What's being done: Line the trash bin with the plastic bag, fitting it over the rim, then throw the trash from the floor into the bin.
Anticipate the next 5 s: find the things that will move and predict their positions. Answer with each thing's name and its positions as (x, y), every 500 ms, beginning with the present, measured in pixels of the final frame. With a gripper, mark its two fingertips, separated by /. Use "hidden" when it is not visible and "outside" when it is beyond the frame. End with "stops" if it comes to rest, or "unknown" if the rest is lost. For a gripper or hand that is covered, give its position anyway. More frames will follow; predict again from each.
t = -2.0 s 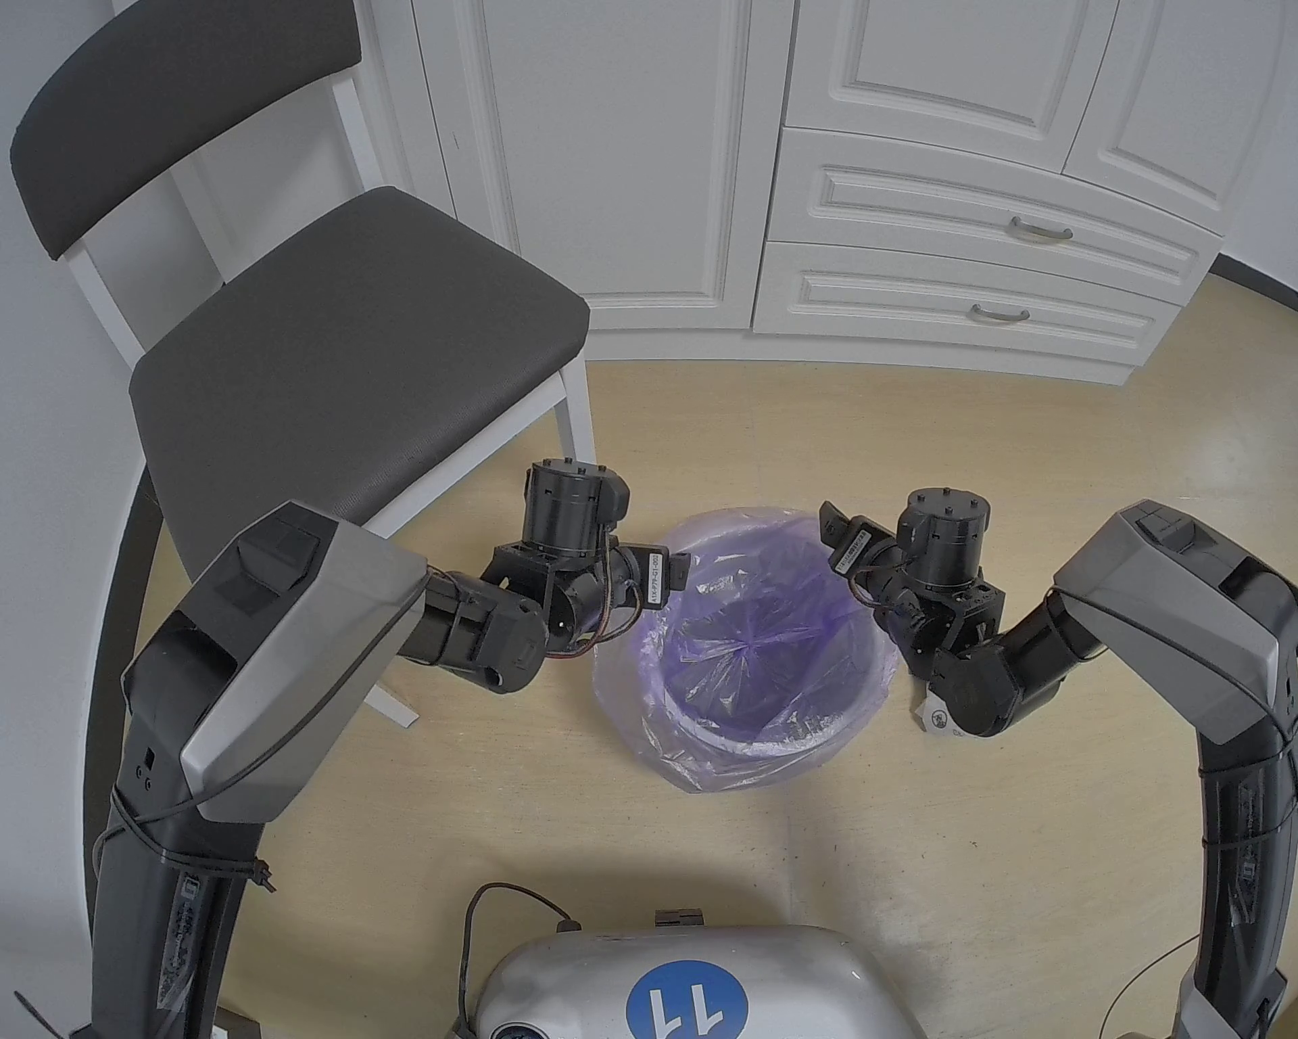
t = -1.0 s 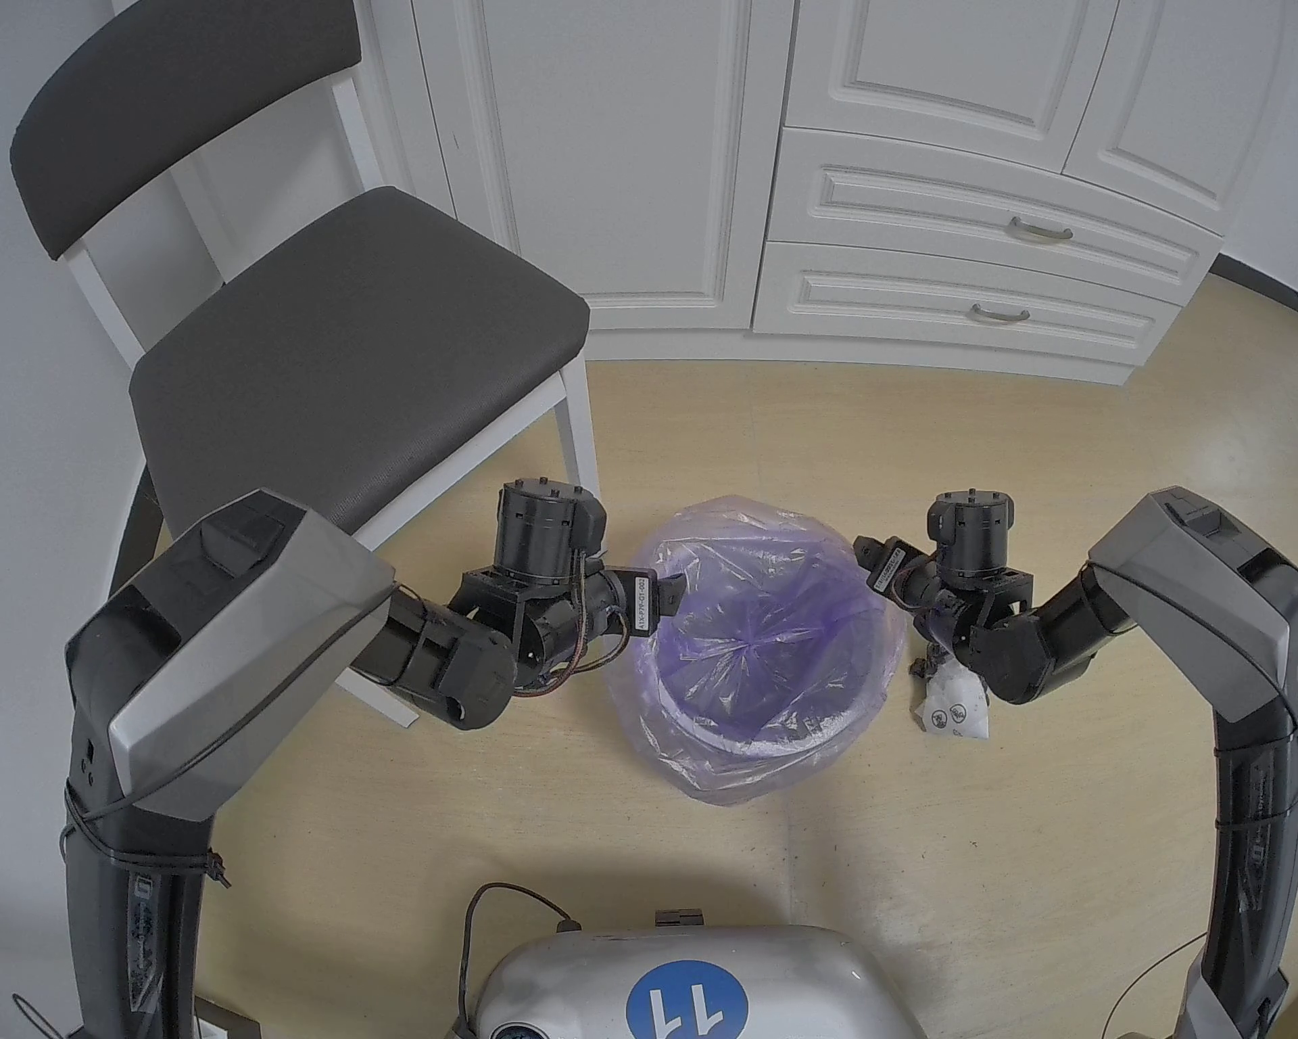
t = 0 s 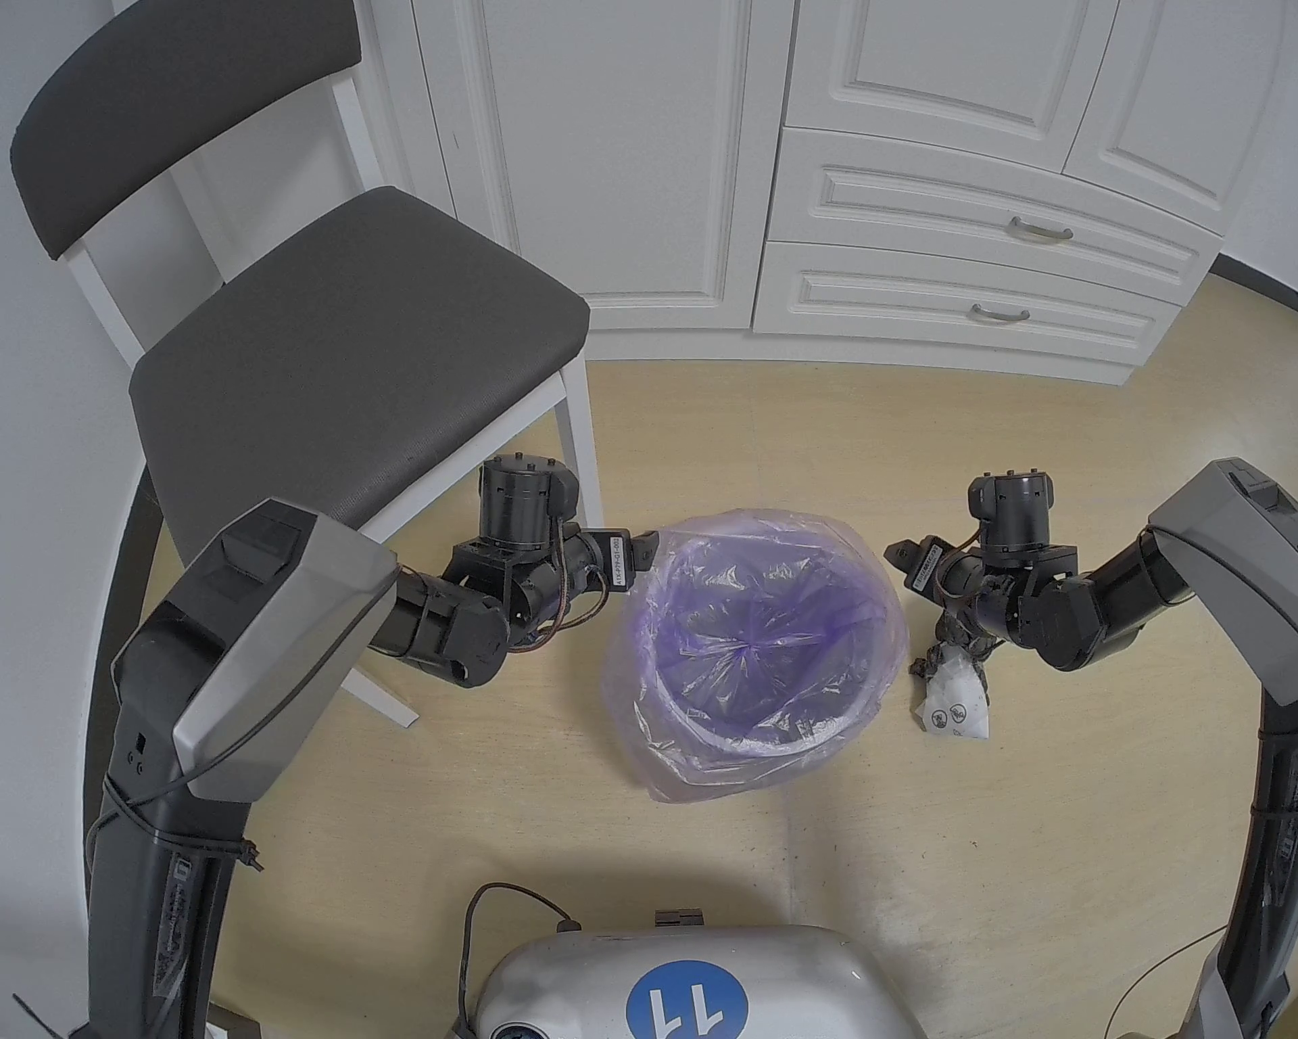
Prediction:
robot's right gripper: (891, 556)/(963, 596) (895, 554)/(966, 594) (860, 575)/(935, 612) (818, 604)/(900, 633) (858, 540)/(932, 579) (815, 598)/(897, 628) (834, 572)/(907, 611) (852, 544)/(921, 587) (876, 542)/(939, 588) (868, 574)/(931, 617) (868, 562)/(935, 605)

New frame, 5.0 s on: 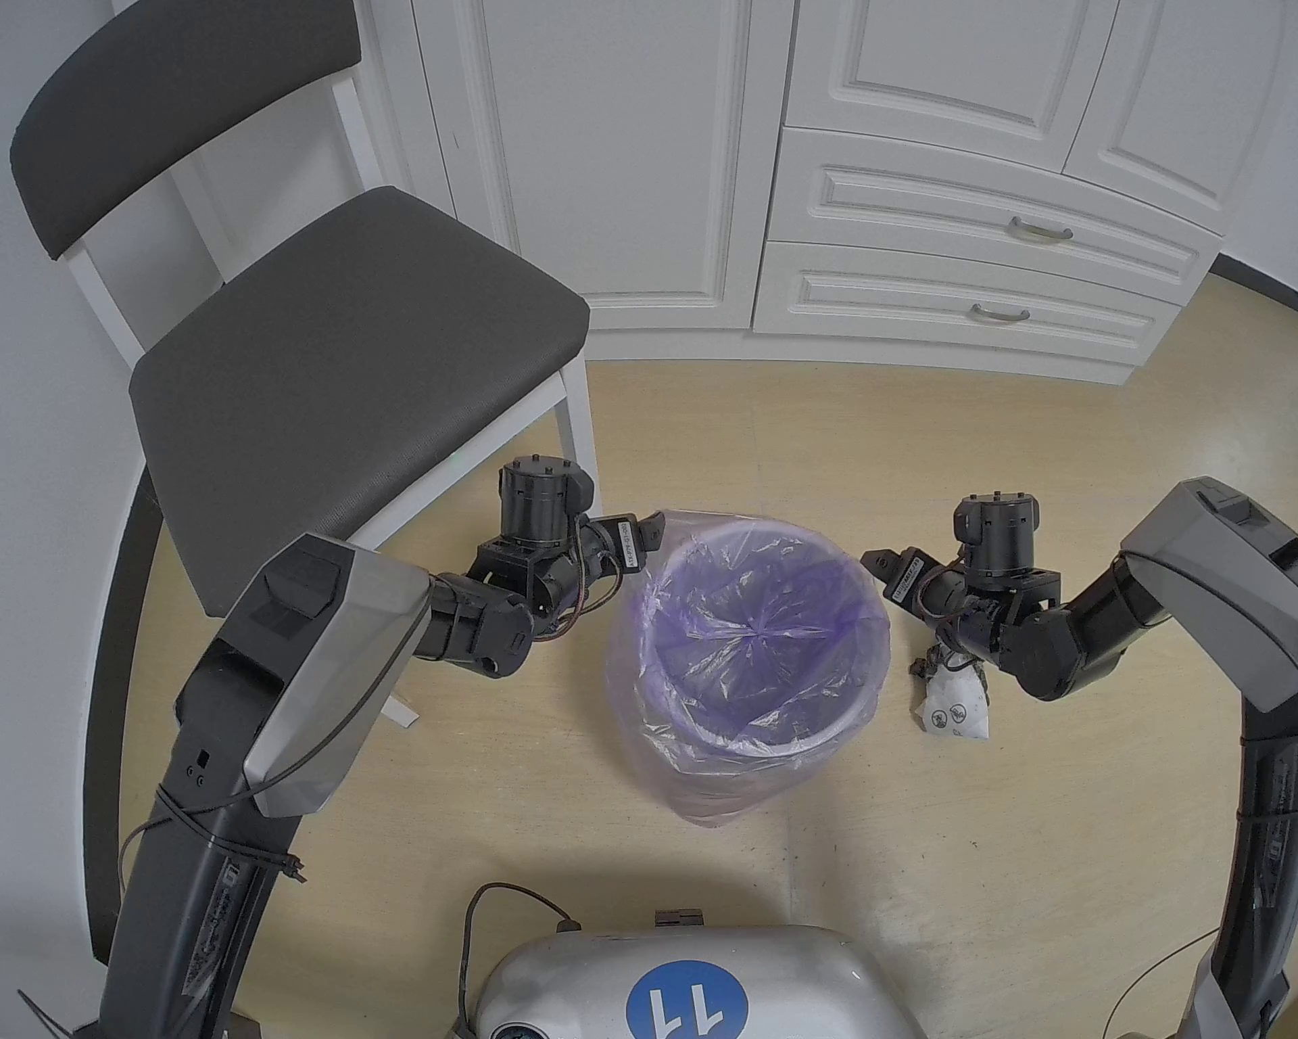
robot's left gripper: (573, 533)/(658, 523) (572, 542)/(664, 533) (521, 553)/(621, 541) (491, 552)/(595, 537) (494, 556)/(601, 540) (502, 591)/(611, 580) (526, 668)/(629, 667) (537, 662)/(629, 662) (508, 653)/(592, 655) (525, 694)/(590, 748) (593, 700)/(651, 763)
robot's right gripper: (868, 562)/(935, 605) (848, 593)/(928, 620) (800, 682)/(891, 684) (836, 698)/(929, 683) (810, 674)/(899, 671) (840, 682)/(929, 674) (846, 653)/(939, 645) (874, 619)/(964, 616) (890, 613)/(976, 613) (891, 628)/(977, 623) (900, 625)/(985, 620)

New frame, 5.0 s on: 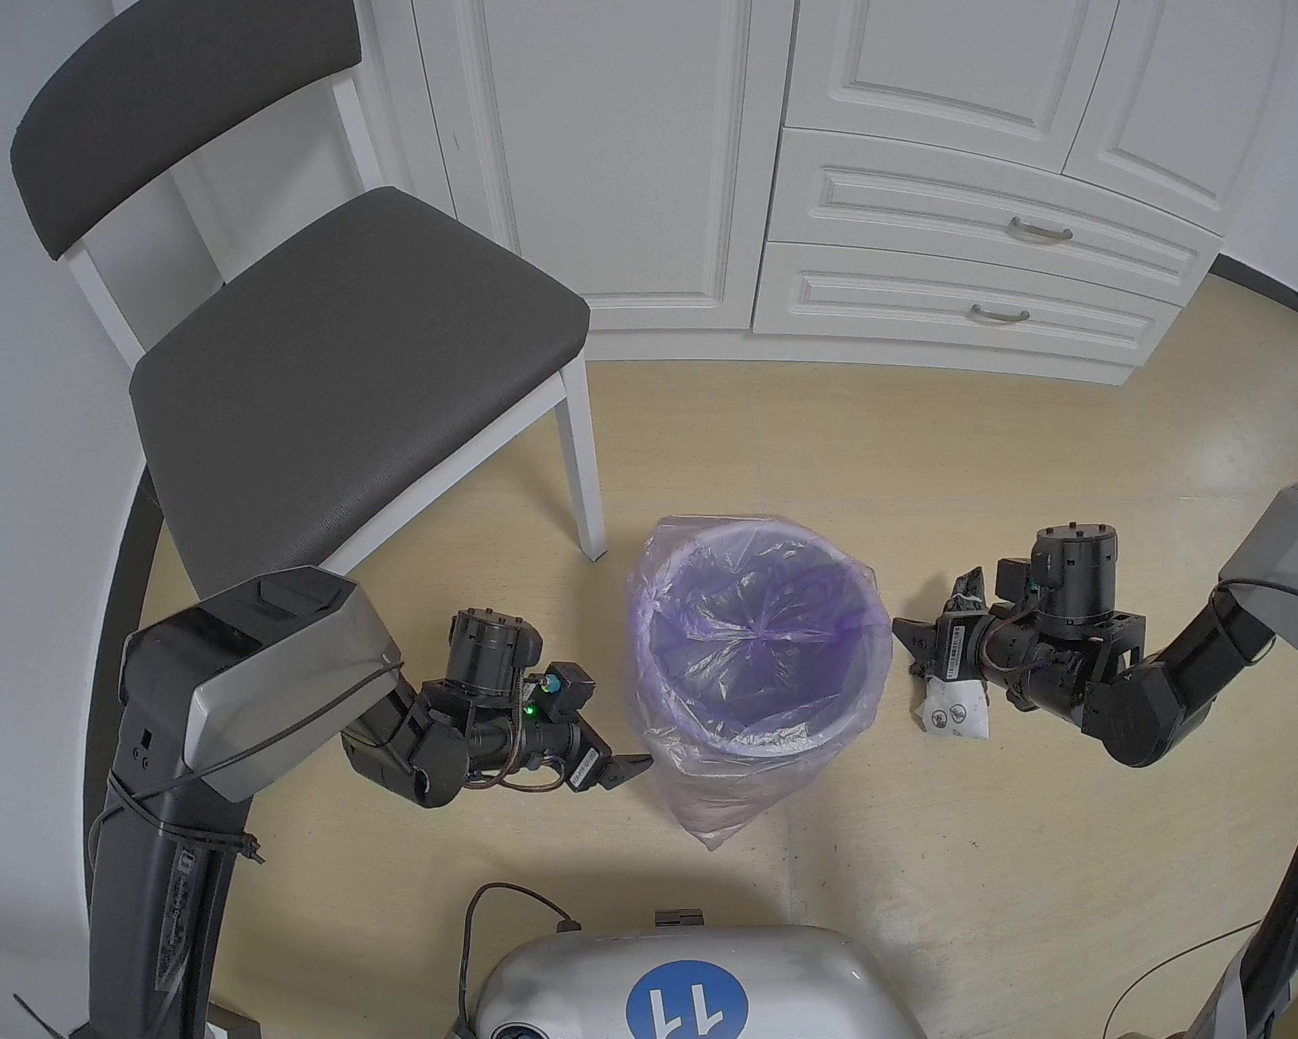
purple plastic bag: (752, 668) (756, 668) (755, 668) (755, 668) (760, 661) (764, 651) stops
robot's left gripper: (593, 700)/(651, 763) (636, 697)/(676, 741) (638, 710)/(641, 713) (606, 719)/(625, 739) (629, 681)/(686, 750) (663, 679)/(682, 702) (659, 682)/(662, 685) (652, 684)/(655, 687) (622, 668)/(676, 722) (591, 667)/(658, 722) (576, 649)/(649, 702)
robot's right gripper: (900, 625)/(985, 620) (905, 620)/(990, 616) (905, 626)/(989, 622) (907, 631)/(990, 627) (912, 622)/(996, 617) (912, 620)/(996, 615) (912, 622)/(995, 617) (911, 631)/(993, 627) (897, 627)/(980, 623) (884, 629)/(892, 628) (792, 599)/(797, 599)

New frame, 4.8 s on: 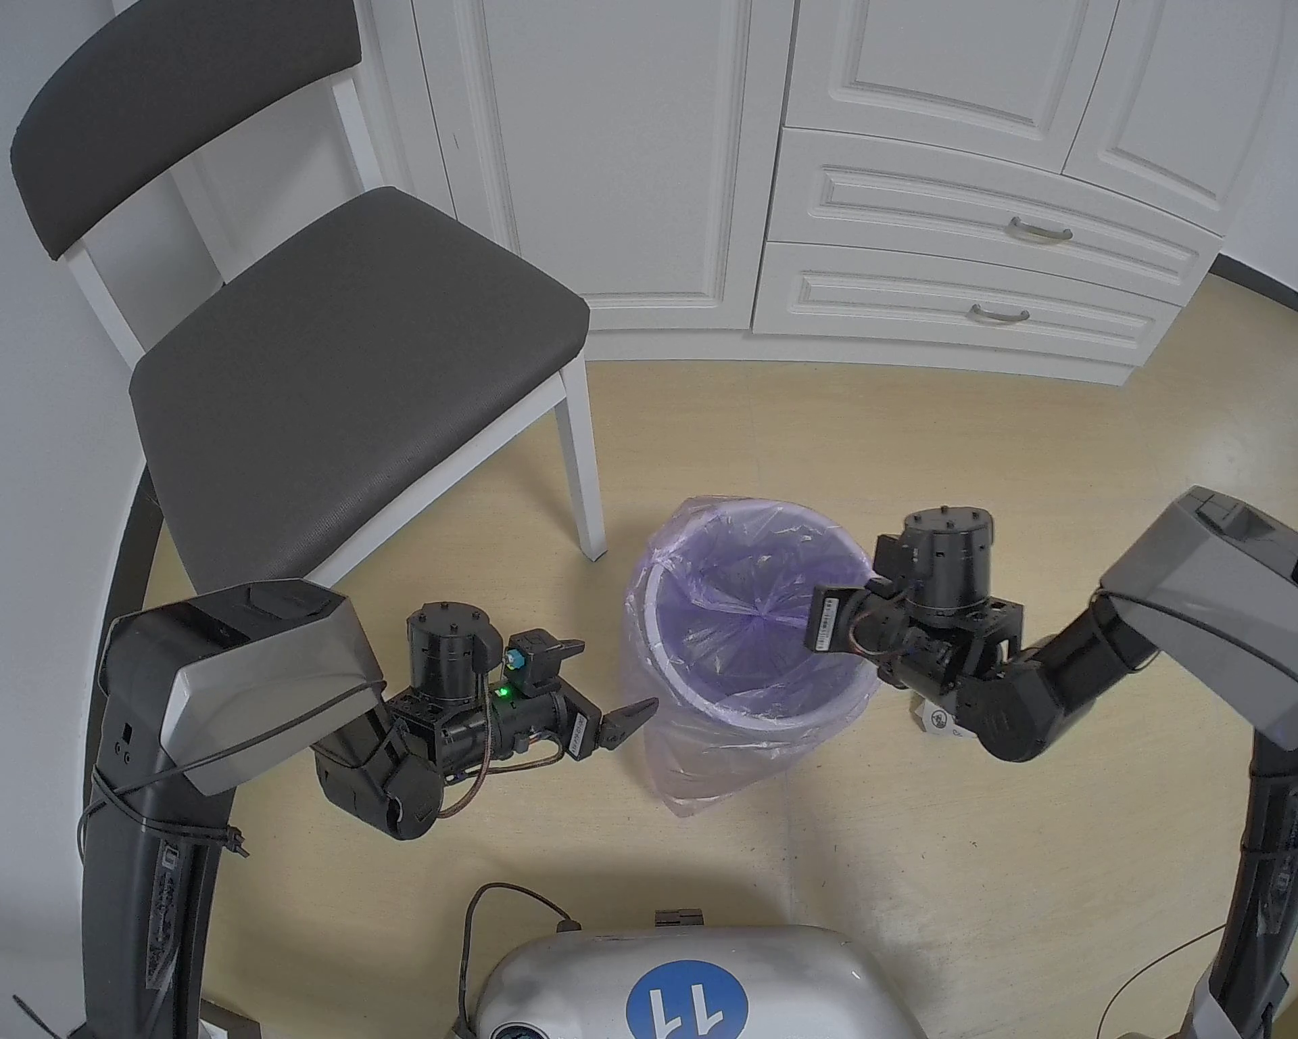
robot's left gripper: (583, 653)/(653, 707) (568, 650)/(642, 705) (553, 645)/(631, 697) (548, 613)/(635, 661) (523, 555)/(630, 609) (328, 575)/(447, 607) (144, 495)/(258, 513) (147, 462)/(246, 486) (120, 448)/(215, 456) (108, 444)/(202, 449) (111, 446)/(205, 451)
robot's right gripper: (819, 591)/(824, 591) (802, 659)/(807, 659) (836, 699)/(840, 698) (855, 662)/(860, 661) (912, 619)/(988, 604) (1071, 624)/(1153, 611) (1179, 637)/(1263, 615) (1160, 642)/(1244, 627) (1128, 667)/(1213, 654) (1071, 658)/(1154, 659) (1001, 611)/(1075, 617)

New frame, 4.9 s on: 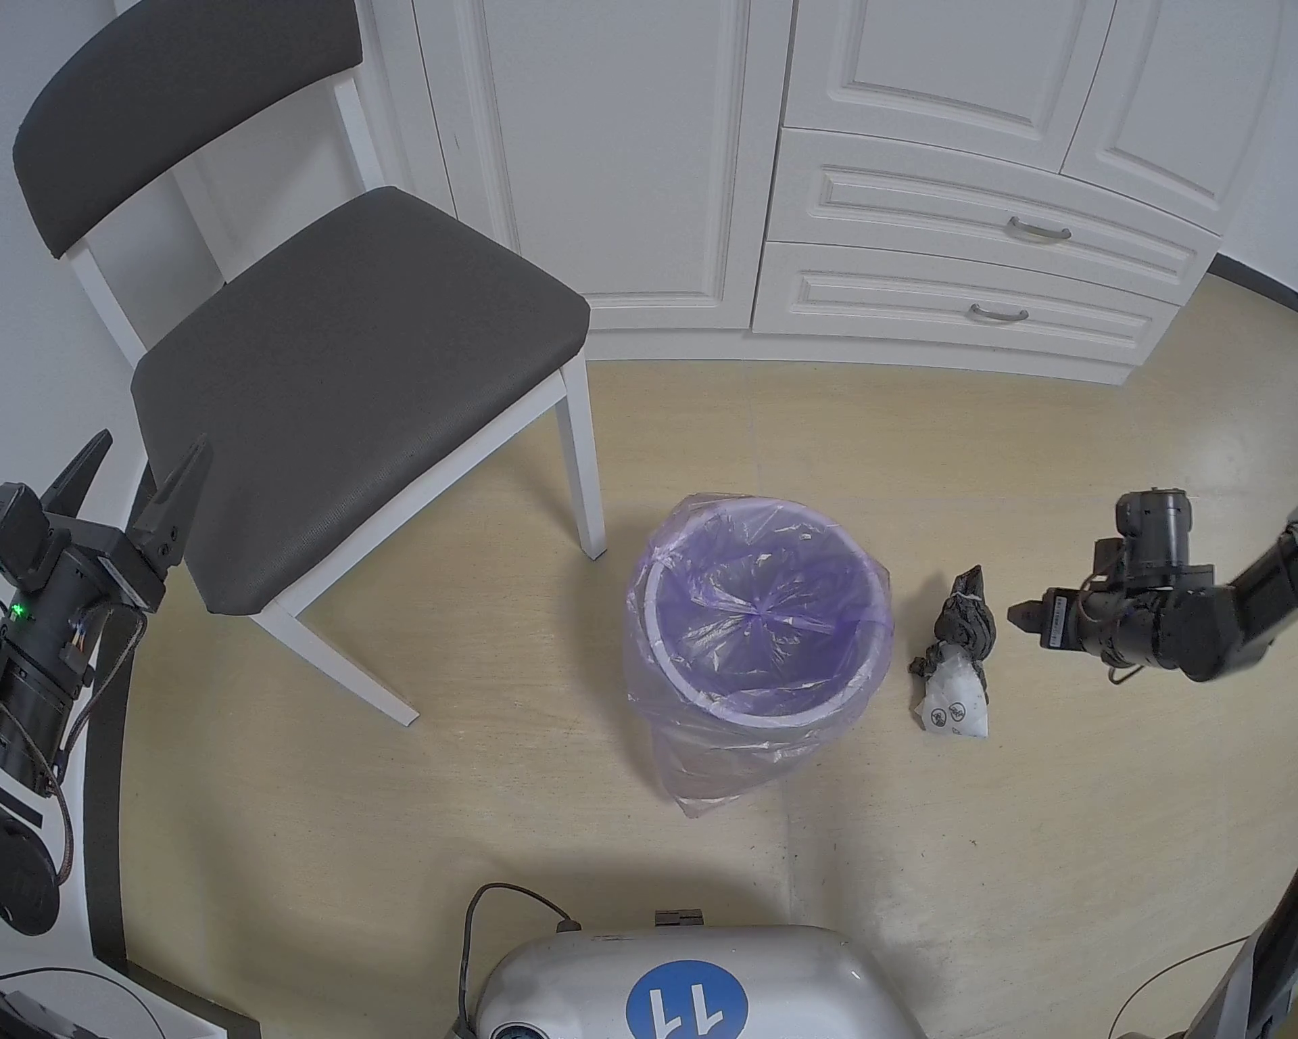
crumpled black and white wrapper: (955, 657) (959, 661) (962, 664) (964, 672) (965, 679) (971, 670) (1002, 600) (957, 555) (851, 554) (799, 566) (787, 580)
robot's left gripper: (109, 445)/(204, 450) (115, 451)/(209, 458) (117, 452)/(212, 460) (127, 463)/(222, 471) (131, 468)/(226, 477) (132, 469)/(227, 478) (130, 463)/(225, 471) (123, 446)/(217, 452) (128, 450)/(225, 459) (138, 458)/(234, 468) (142, 462)/(239, 473)
robot's right gripper: (1014, 618)/(1089, 624) (947, 625)/(1011, 635) (922, 673)/(984, 685) (919, 688)/(981, 699) (917, 692)/(979, 704) (946, 698)/(953, 699) (979, 637)/(987, 638) (945, 514)/(956, 515) (811, 547)/(821, 548) (733, 598)/(741, 600) (735, 600)/(744, 602)

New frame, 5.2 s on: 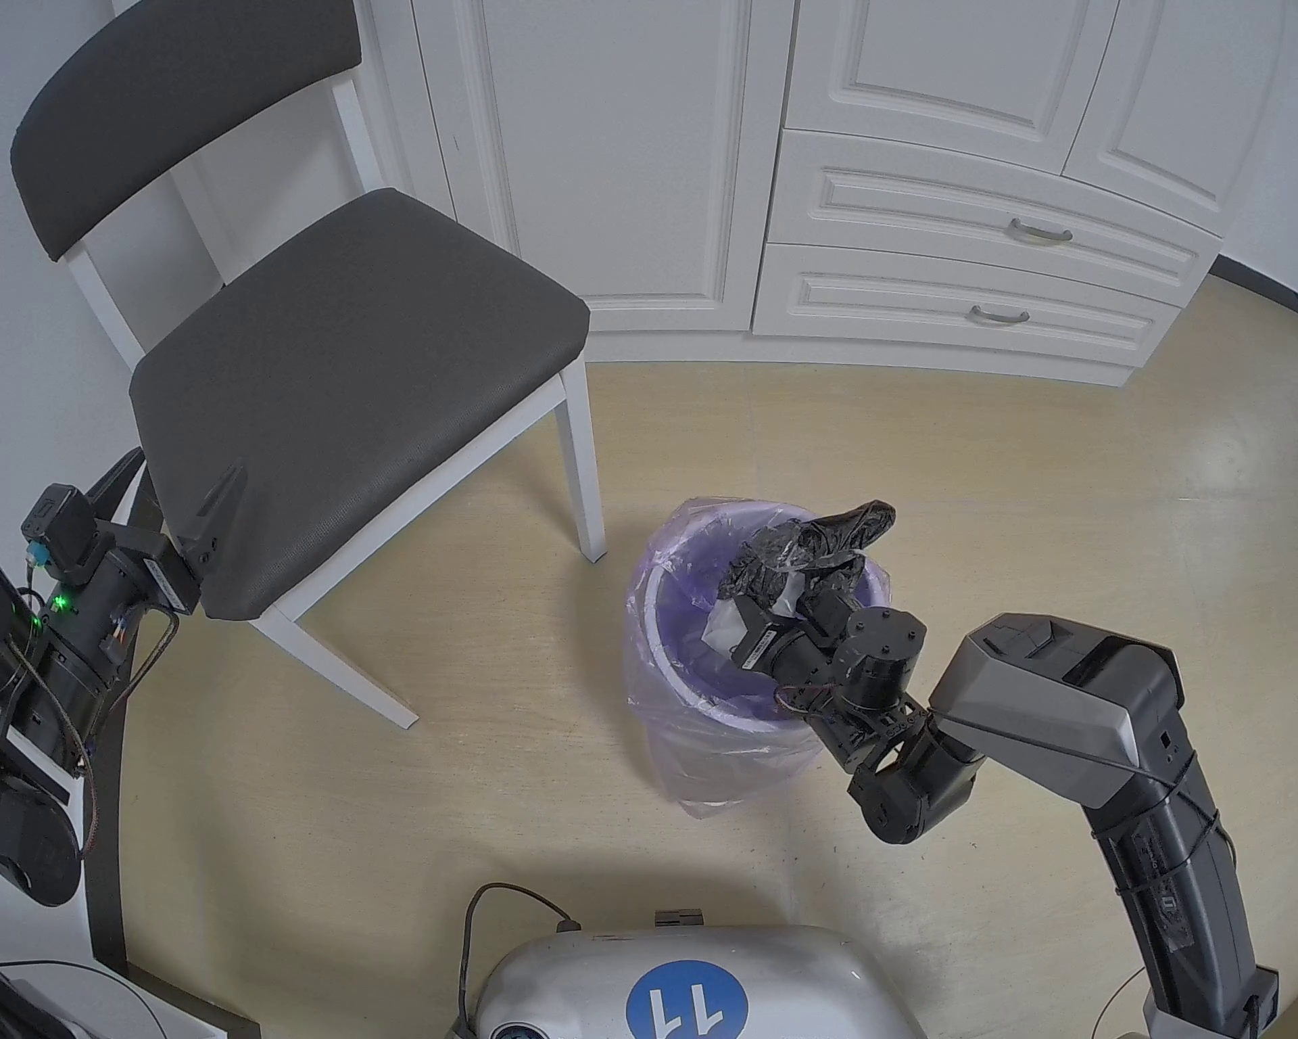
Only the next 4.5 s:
crumpled black and white wrapper: (791, 574) (773, 574) (726, 633) (741, 639) (750, 644) stops
robot's left gripper: (142, 462)/(239, 472) (143, 463)/(239, 474) (143, 463)/(239, 474) (147, 468)/(243, 480) (150, 484)/(248, 502) (113, 457)/(211, 470) (51, 448)/(137, 455) outside/(13, 632) outside outside/(4, 822)
robot's right gripper: (739, 592)/(753, 595) (716, 574)/(787, 591) (703, 562)/(779, 577) (738, 534)/(826, 534) (866, 551)/(963, 543) (1105, 559)/(1188, 552) (1277, 599)/outside outside outside outside

